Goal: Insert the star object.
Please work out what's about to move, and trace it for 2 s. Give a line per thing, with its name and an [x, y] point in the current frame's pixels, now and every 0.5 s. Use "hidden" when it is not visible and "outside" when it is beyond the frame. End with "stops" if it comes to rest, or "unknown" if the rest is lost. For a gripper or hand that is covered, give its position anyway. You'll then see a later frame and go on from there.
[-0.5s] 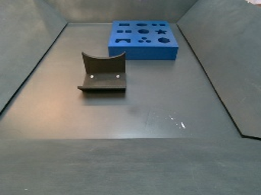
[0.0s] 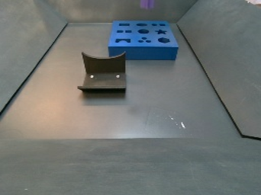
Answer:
purple star peg: [147, 3] [157, 13] [162, 15] [164, 16] [162, 19]

